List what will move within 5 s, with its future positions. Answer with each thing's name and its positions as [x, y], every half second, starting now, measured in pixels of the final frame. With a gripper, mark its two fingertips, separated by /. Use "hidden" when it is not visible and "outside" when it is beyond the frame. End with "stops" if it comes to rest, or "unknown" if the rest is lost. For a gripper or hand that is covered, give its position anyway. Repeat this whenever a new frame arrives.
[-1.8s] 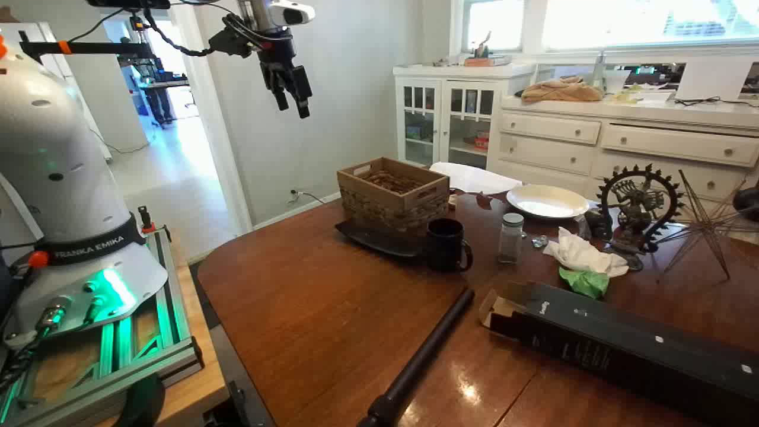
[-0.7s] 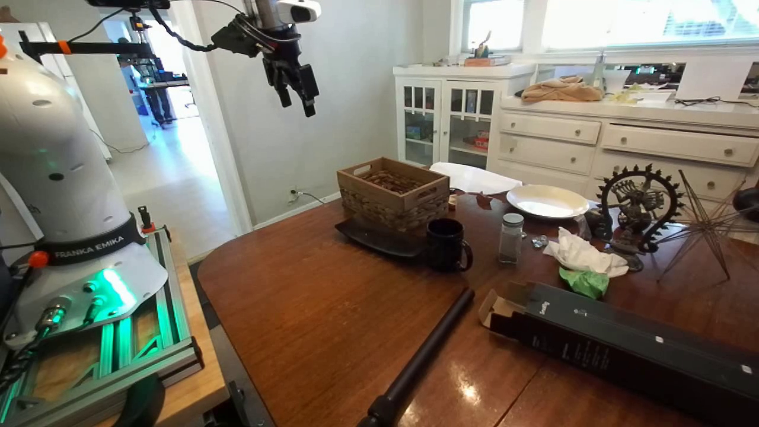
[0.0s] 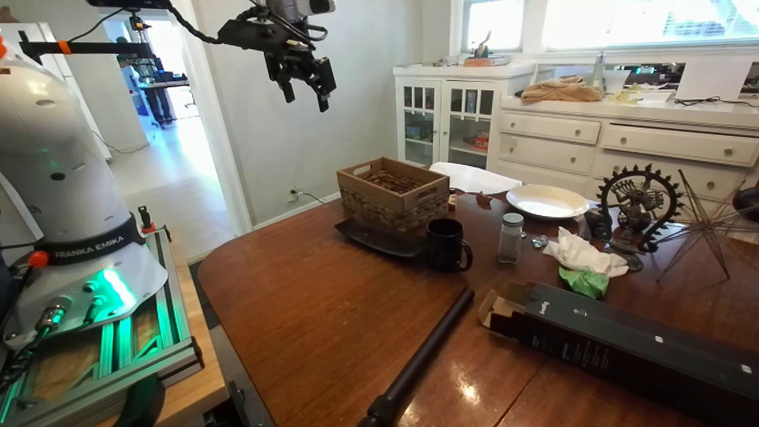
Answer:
gripper: [324, 110]/[292, 102] [364, 125]/[336, 118] [404, 147]/[379, 140] [412, 153]/[385, 143] [413, 152]/[386, 142] [416, 151]/[388, 142] [436, 185]/[408, 173] [438, 198]/[405, 187] [424, 245]/[392, 228] [426, 256]/[393, 239] [431, 255]/[398, 237]

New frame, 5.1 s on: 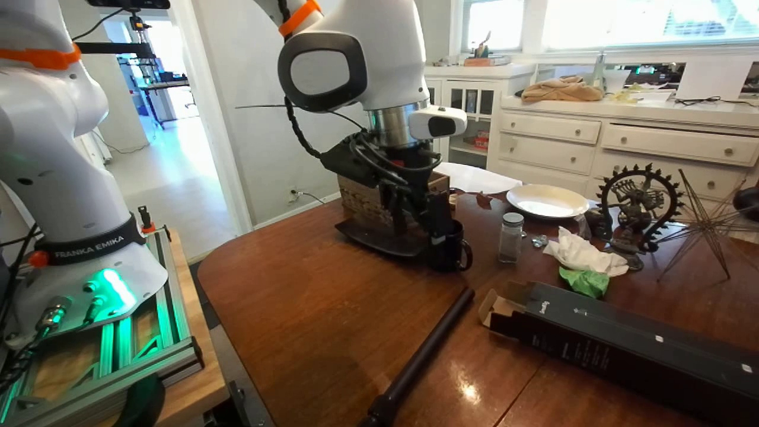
gripper: [436, 255]/[403, 236] [469, 265]/[432, 242] [494, 279]/[449, 257] [502, 279]/[454, 258] [532, 273]/[480, 258] [545, 286]/[492, 282] [550, 292]/[498, 296] [553, 300]/[501, 304] [550, 302]/[515, 306] [549, 298]/[499, 301] [547, 307]/[510, 308]

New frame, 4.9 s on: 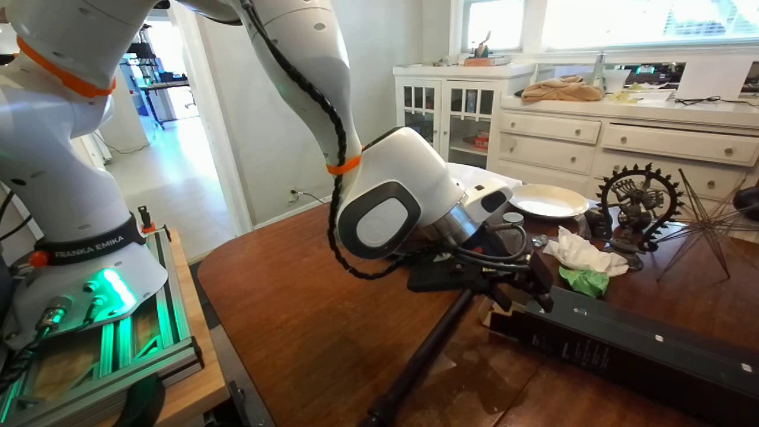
long black cardboard box: [637, 352] [651, 358] [653, 358] [653, 358] [653, 358] [655, 358] [662, 362] [663, 363] [672, 368] [678, 372] [678, 372]
gripper: [548, 305]/[507, 306] [536, 317]/[524, 317] [526, 308]/[526, 308] [545, 290]/[521, 291] [570, 279]/[525, 282] [584, 293]/[547, 295] [583, 299]/[542, 301] [581, 304]/[546, 306] [567, 310]/[560, 310] [566, 313]/[558, 313] [583, 315]/[547, 314]

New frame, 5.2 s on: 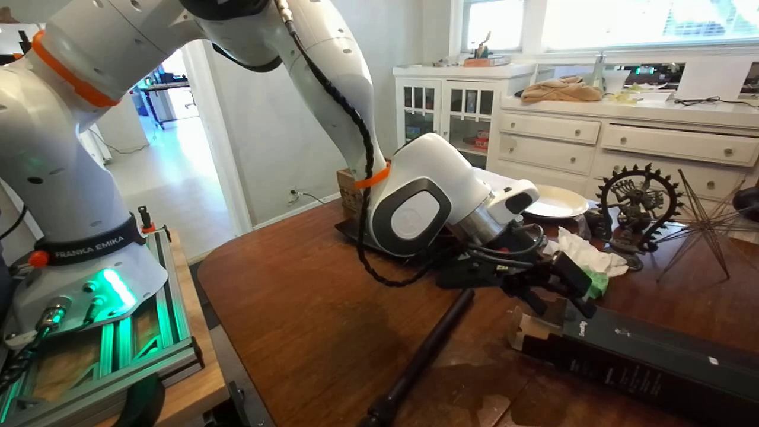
gripper: [589, 312]/[544, 311] [583, 316]/[558, 315] [585, 308]/[545, 307] [576, 306]/[548, 306] [565, 305]/[564, 305] [573, 304]/[556, 305] [588, 301]/[544, 303] [608, 298]/[557, 301] [613, 307]/[560, 311] [601, 320]/[551, 324] [588, 325]/[567, 327]

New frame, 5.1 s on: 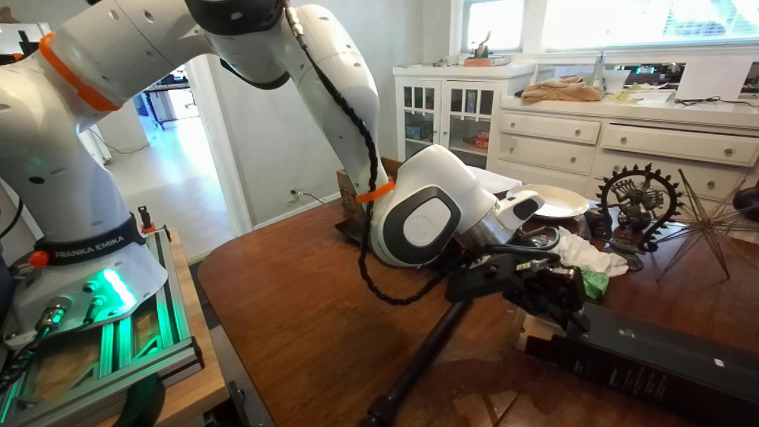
long black cardboard box: [683, 375] [684, 376] [675, 374] [663, 371] [650, 365] [639, 353] [632, 346] [631, 344] [629, 338] [625, 328] [621, 321]
gripper: [586, 326]/[570, 327] [581, 324]/[579, 324] [570, 318]/[568, 318] [558, 316]/[557, 316] [546, 312]/[544, 313] [538, 304]/[536, 304] [533, 298]/[532, 298] [533, 295]/[532, 295] [532, 290]/[531, 290] [530, 285]/[529, 285] [528, 285]/[526, 285]

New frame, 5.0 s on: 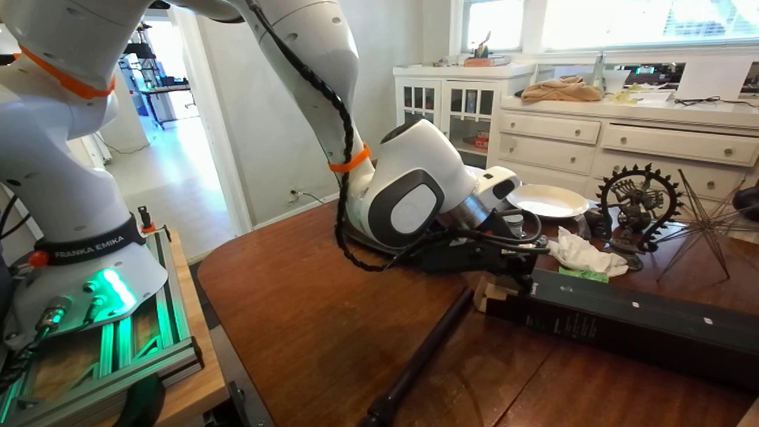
gripper: [528, 285]/[526, 285] [517, 282]/[516, 282] [516, 285]/[515, 285] [517, 285]/[516, 284] [518, 283]/[496, 280] [513, 284]/[475, 270] [571, 216]/[520, 207] [588, 127]/[524, 128] [586, 123]/[522, 125] [560, 182]/[506, 168] [500, 209]/[459, 178]

